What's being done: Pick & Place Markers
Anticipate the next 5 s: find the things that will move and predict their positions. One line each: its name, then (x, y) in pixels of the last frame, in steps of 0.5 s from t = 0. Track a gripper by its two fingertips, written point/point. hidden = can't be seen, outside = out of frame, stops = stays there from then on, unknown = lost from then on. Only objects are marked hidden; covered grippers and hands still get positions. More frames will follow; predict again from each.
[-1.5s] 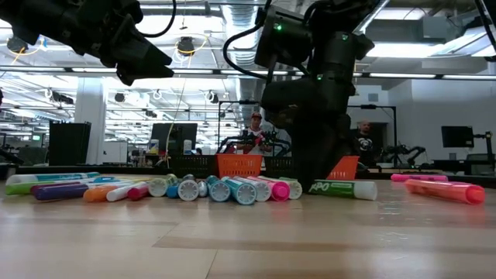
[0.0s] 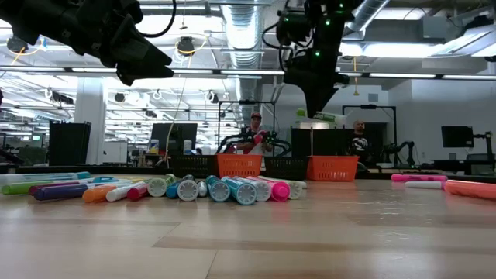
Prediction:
green Expo marker: (322, 116) (325, 130) (329, 144) hidden hidden hidden hidden hidden hidden hidden hidden
orange highlighter: (478, 191) (468, 191) (458, 191) (459, 191) (467, 191) (472, 191) (467, 191) (461, 191) (459, 191) (462, 191) (465, 191)
teal Expo marker: (43, 180) (38, 180) (33, 180) (31, 180) (30, 180) (32, 180) (42, 180) (36, 180) (35, 180) (41, 180) (40, 180)
robot's right gripper: (311, 117)/(314, 117) (319, 149)/(322, 148) (319, 151)/(323, 150) (318, 152)/(324, 149) (320, 143)/(326, 140) (298, 112)/(305, 111) (267, 107)/(274, 109) (242, 114)/(250, 119) (236, 123)/(244, 128) (235, 127)/(244, 132) (234, 156)/(243, 158)

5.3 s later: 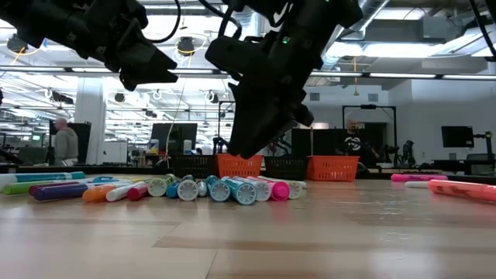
dark blue Expo marker: (253, 188) (253, 188) (251, 188) (265, 187) (272, 177) (277, 165) (286, 142) (304, 121) (322, 132) (329, 142) (330, 149)
black Expo marker: (188, 188) (188, 188) (176, 185) (172, 188) stops
orange highlighter: (467, 191) (468, 191) (469, 191) (469, 191) (471, 191) (474, 191) (478, 190) (486, 189) (493, 188) stops
pink highlighter: (270, 188) (270, 188) (270, 188) (296, 187) (305, 186) (311, 185) (318, 184) stops
yellow highlighter: (282, 187) (282, 187) (287, 187) (330, 186) (361, 186) (390, 185) (411, 185) (421, 185) stops
blue highlighter: (239, 191) (239, 191) (233, 190) (240, 190) (243, 190) (245, 190) (248, 190) stops
yellow highlighter: (162, 185) (162, 185) (152, 185) (147, 185) stops
thin blue Expo marker: (175, 189) (175, 189) (163, 189) (158, 189) stops
black-capped grey Sharpie: (202, 188) (202, 188) (192, 188) stops
red-capped marker: (144, 191) (144, 191) (131, 191) (125, 191) stops
thin white marker: (128, 191) (128, 191) (117, 191) (111, 191) stops
orange-capped marker: (110, 192) (110, 192) (99, 192) (93, 192) stops
purple-capped marker: (77, 191) (77, 191) (68, 191) (61, 191) stops
lime-capped marker: (42, 187) (42, 187) (35, 187) (27, 186) stops
robot's right gripper: (233, 155)/(243, 158) (235, 160)/(244, 162) (231, 182)/(241, 184) (237, 186)/(246, 188) (251, 203)/(259, 203) (257, 178)/(262, 179) (277, 145)/(281, 145) (292, 119)/(296, 119) (318, 137)/(322, 136) (322, 146)/(326, 145) (323, 147)/(327, 145)

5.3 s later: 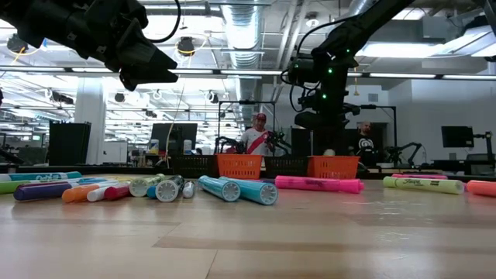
black Expo marker: (171, 188) (171, 188) (171, 188) (171, 188) (171, 188) (171, 188) (171, 188) (171, 188) (171, 188) (178, 188) (187, 188)
yellow highlighter: (146, 185) (146, 185) (146, 185) (146, 185) (146, 185) (146, 185) (146, 185) (146, 185) (146, 185) (122, 184) (92, 184)
thin blue Expo marker: (157, 189) (157, 189) (157, 189) (157, 189) (157, 189) (157, 189) (157, 189) (157, 189) (157, 189) (135, 188) (100, 187)
red-capped marker: (124, 191) (124, 191) (124, 191) (124, 191) (124, 191) (124, 191) (124, 191) (124, 191) (124, 191) (91, 190) (43, 189)
thin white marker: (110, 191) (110, 191) (110, 191) (110, 191) (110, 191) (110, 191) (110, 191) (110, 191) (110, 191) (71, 191) (24, 186)
orange-capped marker: (91, 191) (91, 191) (91, 191) (91, 191) (91, 191) (91, 191) (91, 191) (91, 191) (91, 191) (50, 189) hidden
robot's left gripper: (177, 78)/(175, 67) (177, 78)/(175, 67) (177, 79)/(175, 67) (177, 79)/(175, 68) (169, 75)/(159, 59) (181, 125)/(163, 122) (188, 148)/(167, 153) (188, 159)/(164, 165) (184, 168)/(160, 174) (186, 177)/(164, 184) (186, 187)/(164, 194)
robot's right gripper: (322, 147)/(329, 145) (319, 147)/(328, 144) (286, 132)/(294, 129) (259, 114)/(266, 113) (257, 96)/(255, 99) (281, 113)/(277, 114) (312, 67)/(303, 72) (327, 21)/(316, 29) (317, 28)/(308, 36) stops

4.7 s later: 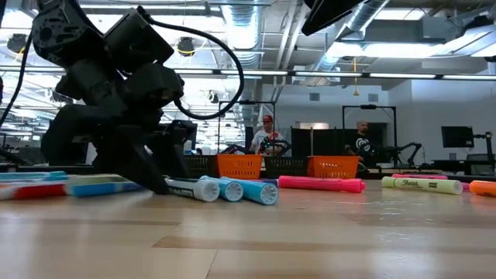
black Expo marker: (186, 188) (188, 188) (195, 187) (198, 177) (215, 77) (219, 58) (214, 67) stops
blue highlighter: (222, 188) (228, 188) (254, 187) (276, 186) (275, 186) (269, 187) (275, 186) (277, 186) (276, 186) (274, 186) (270, 187)
blue highlighter: (250, 191) (257, 191) (292, 189) (319, 187) (322, 187) (315, 187) (319, 188) stops
yellow highlighter: (99, 184) (87, 184) (102, 184) (96, 184) (96, 184) (102, 184) (94, 184) (92, 184) (93, 184) (95, 184) (99, 184)
thin blue Expo marker: (112, 188) (91, 187) (109, 188) (123, 188) (129, 188) stops
red-capped marker: (59, 190) (33, 188) stops
thin white marker: (31, 190) (19, 184) stops
robot's left gripper: (186, 187)/(163, 194) (183, 188)/(164, 193) (180, 188)/(172, 190) (181, 186)/(173, 188) (199, 78)/(192, 77) (208, 69)/(207, 66) (199, 82)/(196, 78) (199, 78)/(196, 74) stops
robot's right gripper: (314, 27)/(305, 35) (314, 27)/(305, 35) (314, 27)/(305, 35) (314, 27)/(305, 35) (314, 28)/(305, 36) (283, 79)/(287, 82) (267, 63)/(268, 65) (234, 60)/(236, 64) (221, 58)/(225, 63) (224, 62)/(225, 64) (224, 62)/(225, 64)

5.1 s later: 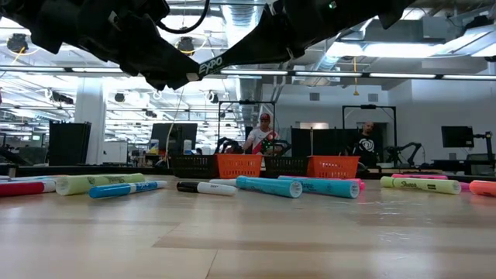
black Expo marker: (211, 66) (214, 76) (259, 99) (304, 115) (325, 143) hidden hidden hidden hidden hidden hidden
robot's left gripper: (202, 76)/(197, 69) (200, 72)/(195, 61) (172, 92)/(164, 89) (172, 103)/(164, 101) (174, 101)/(166, 99) (174, 101)/(167, 98) (170, 109)/(164, 104) (161, 133)/(165, 122) (155, 136)/(156, 130) (159, 43)/(134, 16) (127, 75)/(116, 60)
robot's right gripper: (224, 62)/(225, 64) (228, 71)/(229, 72) (272, 91)/(274, 90) (317, 115)/(321, 113) (326, 136)/(330, 134) (322, 138)/(332, 132) (294, 112)/(305, 107) (293, 56)/(302, 58) (293, 63)/(300, 62) (285, 68)/(293, 66) (286, 64)/(292, 61)

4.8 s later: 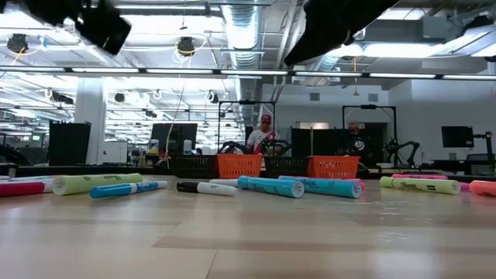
robot's left gripper: (130, 32)/(98, 7) (118, 102)/(118, 87) (5, 124)/outside outside outside outside outside outside outside outside outside
robot's right gripper: (286, 64)/(293, 62) (280, 58)/(287, 54) (279, 57)/(285, 54) (278, 57)/(285, 55) (276, 57)/(281, 56) (276, 57)/(281, 56) (277, 58)/(282, 57) (277, 59)/(282, 57) (277, 59)/(282, 57) (280, 65)/(284, 64) (280, 65)/(284, 64)

